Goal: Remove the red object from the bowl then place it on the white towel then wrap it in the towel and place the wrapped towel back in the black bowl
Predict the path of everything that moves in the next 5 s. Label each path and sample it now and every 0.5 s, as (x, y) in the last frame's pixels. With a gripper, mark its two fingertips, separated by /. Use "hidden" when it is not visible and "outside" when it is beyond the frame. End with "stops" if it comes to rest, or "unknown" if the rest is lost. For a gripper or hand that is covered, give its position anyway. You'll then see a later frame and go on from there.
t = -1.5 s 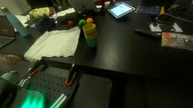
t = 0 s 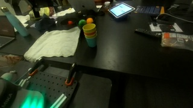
gripper: (39, 18)/(22, 16) (43, 28)/(28, 26) (46, 29)/(33, 29) (47, 21)/(35, 22) (57, 20)/(47, 21) (64, 18)/(55, 19) (68, 16)/(59, 18) (70, 19)/(61, 20) (72, 23)/(64, 24) (73, 23)/(65, 24) (73, 23)/(69, 24)

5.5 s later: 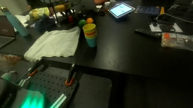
red toy strawberry: (71, 19) (69, 9) (62, 17) (55, 33) (53, 37) (54, 40) (55, 40) hidden hidden hidden hidden
gripper: (73, 18)/(69, 19) (73, 7)/(69, 10) (65, 18)/(60, 20) (60, 34)/(54, 35) (56, 37)/(51, 38) (60, 36)/(52, 37) (72, 30)/(63, 32) (71, 36)/(62, 37) (68, 45)/(58, 43) (71, 50)/(61, 48) (73, 53)/(65, 52)

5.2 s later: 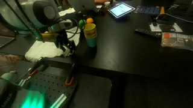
white towel: (54, 44) (52, 43) (50, 43) (48, 42) (46, 41) (46, 41) (46, 41) (46, 41) (46, 41) (50, 40) (53, 38)
gripper: (72, 53)/(66, 53) (66, 47)/(65, 47) (55, 35)/(55, 36) (41, 34)/(40, 34) (41, 35)/(37, 36) (43, 35)/(34, 38) (42, 33)/(33, 36) (50, 33)/(43, 36) (50, 34)/(46, 35) (55, 27)/(54, 28) (59, 23)/(59, 23)

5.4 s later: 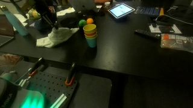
white towel: (56, 37) (54, 41) (54, 42) (54, 42) (54, 42) (54, 42) (55, 42) (56, 42) (58, 39) (61, 36) (63, 35)
gripper: (57, 29)/(57, 29) (50, 42)/(49, 42) (49, 34)/(43, 36) (40, 33)/(30, 35) (39, 37)/(28, 38) (42, 41)/(31, 42) (42, 44)/(35, 45) (41, 42)/(41, 42) (48, 33)/(48, 33) (54, 25)/(53, 25) (60, 20)/(59, 20)

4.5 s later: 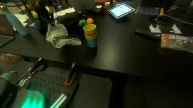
white towel: (60, 37) (63, 35) (65, 37) (67, 41) (67, 43) (67, 43) (67, 43) (67, 43) (68, 43) (67, 42) (65, 37)
gripper: (53, 26)/(53, 26) (59, 20)/(59, 20) (66, 27)/(65, 27) (68, 40)/(67, 40) (69, 40)/(65, 41) (68, 33)/(60, 36) (59, 36)/(52, 37) (62, 38)/(54, 39) (67, 43)/(58, 45) (66, 43)/(61, 44) (61, 39)/(60, 39)

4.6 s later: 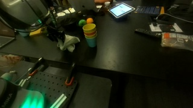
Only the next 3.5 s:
white towel: (67, 42) (65, 35) (63, 25) (64, 18) (67, 21) (69, 25) stops
gripper: (65, 43)/(61, 44) (61, 36)/(59, 37) (57, 19)/(55, 19) (58, 12)/(57, 13) (62, 16)/(61, 17) (64, 18)/(63, 19) (66, 18)/(63, 20) (64, 11)/(57, 16)

